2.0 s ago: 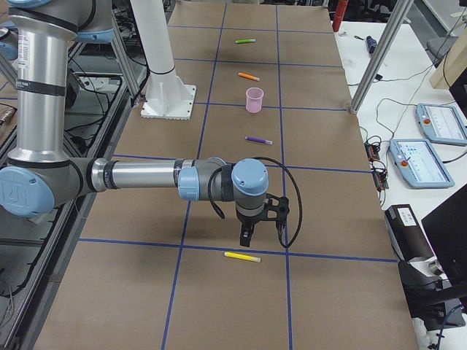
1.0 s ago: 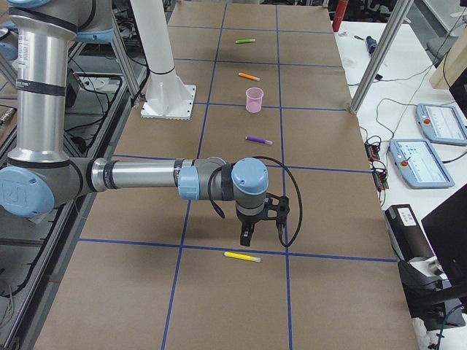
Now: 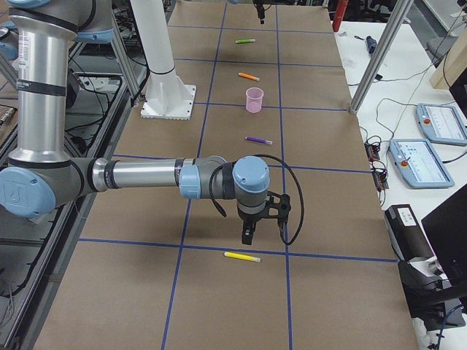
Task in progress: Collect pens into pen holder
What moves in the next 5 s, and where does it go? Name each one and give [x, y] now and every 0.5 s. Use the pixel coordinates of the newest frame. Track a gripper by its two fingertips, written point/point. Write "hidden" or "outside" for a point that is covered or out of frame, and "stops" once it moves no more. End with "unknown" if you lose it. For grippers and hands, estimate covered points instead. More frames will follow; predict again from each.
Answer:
robot's left gripper: [261, 18]/[263, 24] [253, 32]/[256, 39] [250, 37]/[252, 44] [249, 39]/[251, 45] stops

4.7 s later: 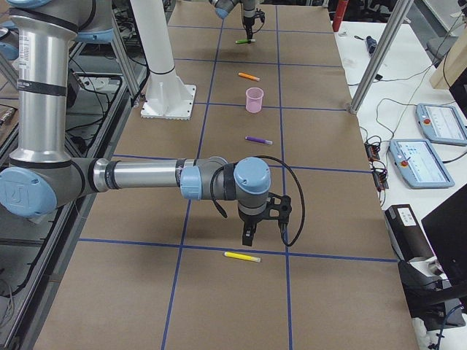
green pen: [245, 41] [246, 41] [252, 37] [262, 28] [277, 25] [284, 24] [288, 23] [287, 26] stops
robot's left gripper: [249, 42]/[250, 45] [249, 42]/[250, 44] [253, 40]/[253, 41] [269, 28]/[269, 29] [284, 25]/[284, 26] [289, 24]/[289, 25] [293, 23]/[293, 25] [292, 26]/[292, 27] stops
robot's right gripper: [254, 214]/[249, 240] [254, 214]/[250, 240] [258, 210]/[255, 236] [259, 211]/[255, 237] [254, 242]/[252, 267] [250, 244]/[249, 269] [249, 242]/[248, 266] [248, 248]/[247, 271] [249, 249]/[249, 272] [250, 249]/[250, 270] [250, 256]/[250, 263]

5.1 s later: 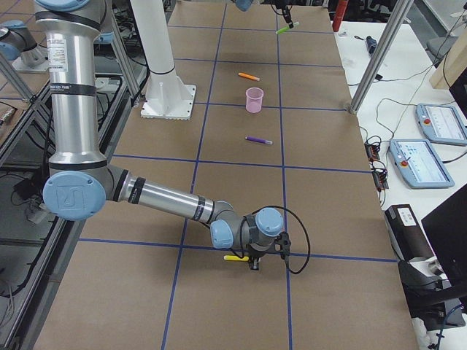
green pen: [287, 28] [290, 28] [286, 38] [277, 55] [268, 72] [261, 88] [257, 98] [256, 100] hidden hidden hidden
yellow pen: [242, 258] [246, 252] [253, 240] [262, 223] [271, 207] [278, 193] [284, 178] [294, 156] [294, 135] [288, 114] [280, 101]
robot's left gripper: [292, 28]/[293, 29] [295, 28]/[295, 29] [294, 39]/[294, 40] [276, 59]/[275, 60] [269, 74]/[268, 75] [268, 81]/[267, 82] [265, 84]/[264, 85] [265, 78]/[260, 80] [272, 69]/[268, 72] [272, 60]/[269, 65] [270, 63]/[267, 69]
robot's right gripper: [250, 257]/[250, 262] [254, 251]/[254, 256] [265, 236]/[266, 240] [275, 220]/[276, 225] [281, 204]/[282, 208] [285, 190]/[286, 194] [291, 175]/[292, 180] [302, 149]/[304, 153] [305, 125]/[307, 129] [292, 104]/[294, 107] [277, 94]/[279, 97]

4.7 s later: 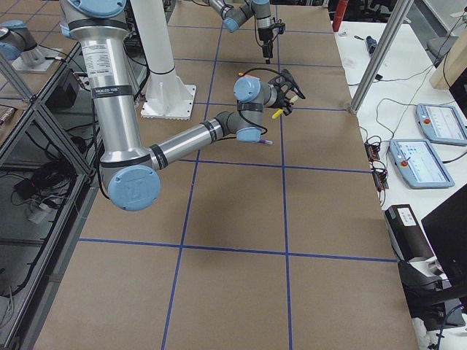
yellow pen: [285, 106] [277, 97] [268, 88] [267, 84] [267, 83] [267, 83] [267, 83] [266, 82] [265, 80] [264, 78] [261, 82]
orange pen: [249, 77] hidden hidden hidden hidden hidden hidden hidden hidden [260, 56] [260, 55]
robot's left gripper: [271, 61]/[268, 67] [268, 64]/[265, 71] [262, 70]/[259, 77] [258, 75]/[255, 81] [257, 76]/[254, 82] [256, 77]/[253, 82] [254, 79]/[252, 83] [254, 79]/[253, 80] [261, 66]/[260, 68] [265, 59]/[265, 60] [266, 57]/[266, 58]
robot's right gripper: [286, 99]/[288, 102] [275, 90]/[277, 93] [272, 81]/[274, 84] [271, 77]/[274, 80] [272, 76]/[274, 79] [272, 76]/[274, 79] [272, 76]/[274, 79] [272, 76]/[274, 79] [272, 72]/[274, 75] [268, 72]/[270, 75] [263, 77]/[265, 80]

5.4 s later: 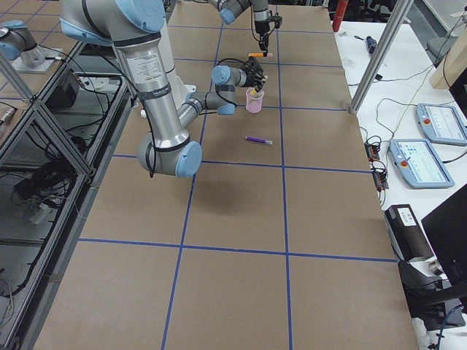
yellow pen: [259, 86] [255, 93] [252, 98] [252, 98] hidden hidden hidden [252, 98] stops
orange pen: [260, 55] [265, 47] [270, 40] [276, 38] [268, 54] [264, 63] [264, 65] [264, 68] [264, 68] [265, 71] [265, 73]
purple pen: [258, 140] [258, 140] [258, 140] [258, 140] [258, 140] [258, 140] [258, 140] [258, 140] [258, 140] [262, 137] [266, 132]
robot's left gripper: [267, 56]/[266, 58] [271, 48]/[270, 49] [279, 37]/[278, 38] [282, 36]/[281, 36] [272, 54]/[271, 54] [270, 62]/[269, 62] [270, 65]/[269, 65] [270, 66]/[269, 66] [270, 66]/[269, 66] [270, 66]/[269, 66] [272, 71]/[270, 71]
robot's right gripper: [262, 81]/[264, 83] [259, 76]/[265, 87] [263, 84]/[267, 99] [266, 104]/[266, 118] [267, 121]/[266, 134] [271, 130]/[270, 143] [269, 133]/[268, 146] [265, 134]/[264, 145] [264, 138]/[263, 144] [263, 141]/[263, 143] [270, 132]/[270, 135]

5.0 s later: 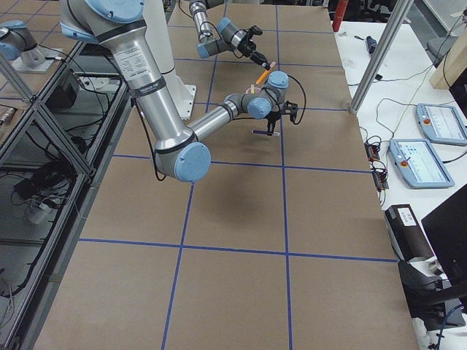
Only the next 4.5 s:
orange pen: [266, 73] [263, 81] [260, 88] [256, 96] [255, 100] stops
purple pen: [266, 133] [268, 128] [270, 122] [272, 117] [277, 107] [280, 93] [281, 78] [274, 80] [266, 83] [259, 85]
robot's left gripper: [271, 70]/[270, 70] [272, 76]/[271, 76] [270, 80]/[268, 81] [266, 85]/[265, 85] [266, 84]/[262, 85] [270, 75]/[264, 76] [282, 61]/[278, 65] [290, 42]/[288, 46] stops
robot's right gripper: [270, 133]/[269, 136] [274, 124]/[274, 126] [276, 120]/[275, 123] [276, 117]/[276, 120] [280, 109]/[280, 112] [288, 91]/[288, 95] [285, 76]/[286, 79] [273, 69]/[274, 72] [264, 76]/[265, 78] [261, 81]/[263, 83]

